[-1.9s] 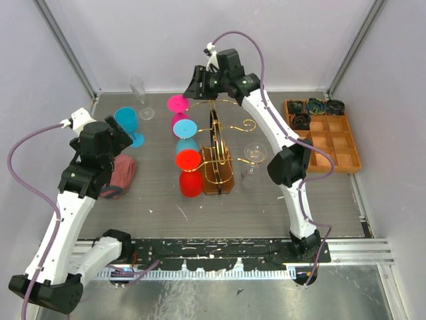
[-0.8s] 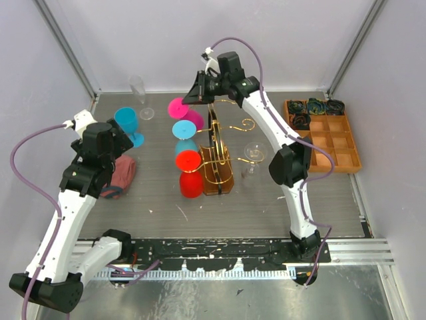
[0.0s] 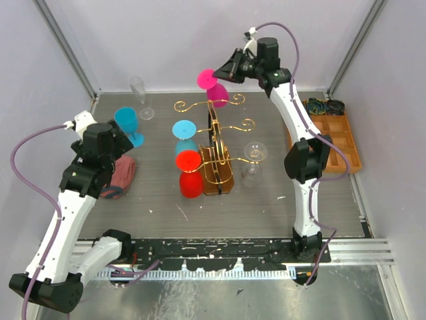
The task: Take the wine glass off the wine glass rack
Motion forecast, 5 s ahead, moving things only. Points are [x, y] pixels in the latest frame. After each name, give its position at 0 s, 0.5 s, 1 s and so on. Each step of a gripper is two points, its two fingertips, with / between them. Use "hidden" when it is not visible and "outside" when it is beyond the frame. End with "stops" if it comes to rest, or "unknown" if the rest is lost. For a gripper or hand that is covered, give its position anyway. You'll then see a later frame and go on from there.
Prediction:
pink plastic wine glass: [214, 89] [248, 79] [281, 78] [293, 83] [293, 89] [294, 89] [293, 89] [284, 90] [276, 92] [273, 93] [273, 93]
robot's left gripper: [100, 152]/[123, 138] [100, 153]/[123, 139] [101, 157]/[124, 143] [106, 160]/[128, 146] [107, 160]/[128, 146] [108, 156]/[129, 142] [109, 156]/[130, 141] [109, 156]/[130, 142] [109, 157]/[130, 143] [107, 157]/[128, 143] [106, 160]/[127, 145]
robot's right gripper: [214, 75]/[214, 75] [241, 64]/[242, 64] [265, 77]/[266, 77] [269, 98]/[270, 97] [270, 100]/[270, 100] [273, 101]/[274, 101] [271, 102]/[272, 102] [266, 107]/[267, 106] [260, 111]/[263, 108] [251, 116]/[255, 112] [241, 126]/[245, 123]

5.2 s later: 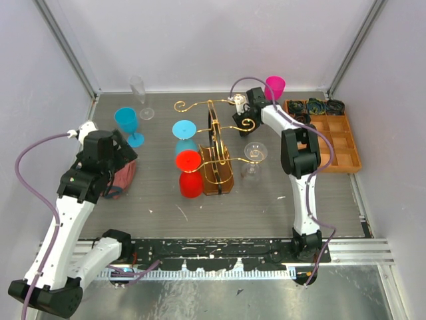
light blue plastic wine glass: [186, 141] [186, 141] [186, 141] [186, 141] [186, 141] [186, 141] [186, 141] [183, 140] [177, 138] [173, 138] [172, 139]
robot's left gripper: [109, 163]/[130, 149] [110, 174]/[133, 161] [112, 169]/[135, 157] [112, 167]/[135, 157] [125, 154]/[147, 143] [155, 126]/[167, 118] [170, 125]/[179, 119] [177, 125]/[180, 122] [185, 125]/[186, 125] [181, 125]/[181, 125] [176, 131]/[176, 131]
robot's right gripper: [241, 135]/[245, 132] [245, 120]/[250, 117] [258, 97]/[265, 95] [277, 92]/[288, 92] [249, 114]/[256, 114] [237, 110]/[244, 109] [240, 106]/[247, 106] [242, 108]/[249, 107] [244, 110]/[252, 109] stops

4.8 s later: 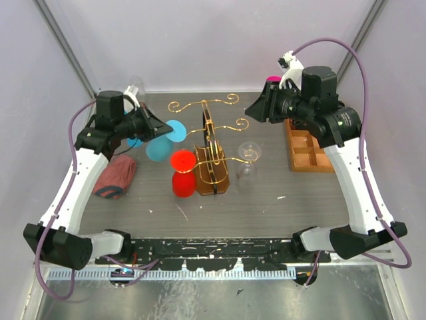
light blue plastic wine glass: [164, 141] [184, 135] [187, 117] [188, 99] [188, 86] [189, 78] [190, 77] [190, 78] [194, 74] [234, 55] [272, 62]
robot's left gripper: [171, 129]/[171, 129] [183, 123]/[183, 123] [184, 104]/[184, 104] [183, 92]/[183, 92] [179, 80]/[179, 80] [181, 77]/[181, 77] [181, 76]/[181, 76] [181, 76]/[181, 76] [182, 77]/[181, 79] [176, 82]/[173, 84] [172, 89]/[170, 92]
robot's right gripper: [246, 111]/[254, 110] [247, 112]/[256, 111] [247, 112]/[255, 111] [221, 105]/[232, 113] [208, 69]/[209, 95] [190, 64]/[189, 91] [189, 62]/[188, 87] [186, 59]/[185, 86] [187, 58]/[185, 83] [218, 37]/[218, 59] [267, 48]/[285, 59]

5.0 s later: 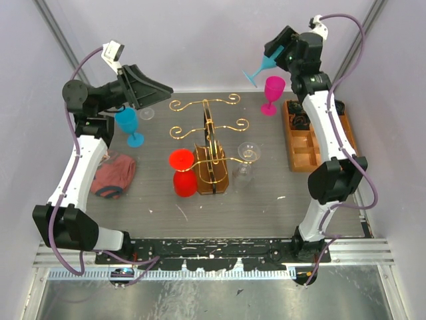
light blue plastic wine glass: [272, 60] [283, 101] [281, 114] [281, 120] [281, 123] stops
clear wine glass: [245, 165] [246, 165] [247, 164] [247, 164] [245, 165] [247, 164] [248, 164] [246, 165] [247, 164] [250, 161] [253, 162]
robot's left gripper: [172, 89]/[170, 92] [173, 90]/[171, 92] [173, 93]/[172, 94] [174, 96]/[173, 95] [175, 96]/[174, 95] [175, 97]/[174, 95] [174, 98]/[174, 96] [170, 107]/[174, 102] [170, 113]/[174, 107] stops
robot's right gripper: [266, 46]/[284, 57] [284, 85]/[305, 90] [277, 102]/[298, 105] [272, 112]/[292, 114] [273, 113]/[292, 116] [274, 110]/[296, 114] [277, 100]/[302, 104] [256, 114]/[270, 117] [249, 141]/[260, 145] [250, 149]/[252, 149] [246, 150]/[247, 150]

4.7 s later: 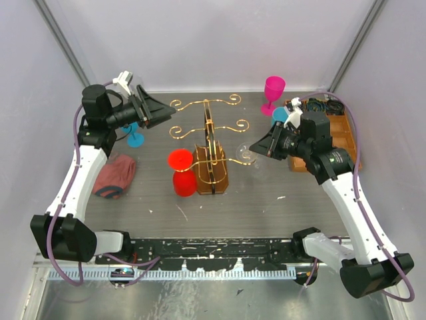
clear wine glass: [253, 161] [254, 162] [253, 163] [241, 156] [247, 131] [243, 109] [225, 97] [201, 101] [193, 102] stops
robot's left gripper: [171, 116]/[175, 109] [171, 117]/[175, 110] [170, 116]/[174, 110] [170, 115]/[174, 109] [171, 114]/[174, 108] [173, 98]/[175, 90] [189, 95]/[193, 83] [192, 99]/[197, 86] stops
robot's right gripper: [250, 148]/[252, 149] [247, 150]/[248, 150] [250, 155]/[251, 155] [241, 147]/[242, 148] [254, 123]/[255, 124] [244, 115]/[245, 114] [218, 114]/[218, 113] [200, 121]/[200, 119] [190, 127]/[190, 125] [189, 128]/[189, 126] [189, 130]/[193, 107]

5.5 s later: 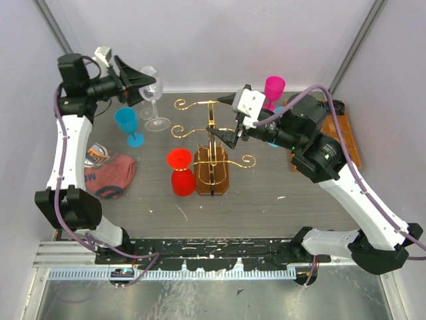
clear wine glass: [153, 97] [134, 115] [132, 132] [138, 138] [143, 138] [143, 141] [142, 146] [142, 147] [143, 147] [146, 149] [148, 151]
robot's left gripper: [154, 93]/[156, 81] [124, 107]/[137, 98] [119, 123]/[137, 119] [125, 122]/[144, 119] [128, 129]/[146, 124] [131, 135]/[148, 130] [131, 142]/[148, 137] [132, 142]/[149, 137] [131, 143]/[148, 137] [135, 144]/[152, 139] [139, 147]/[156, 142]
robot's right gripper: [206, 126]/[217, 99] [208, 130]/[219, 104] [209, 130]/[221, 104] [210, 131]/[222, 105] [210, 131]/[222, 107] stops

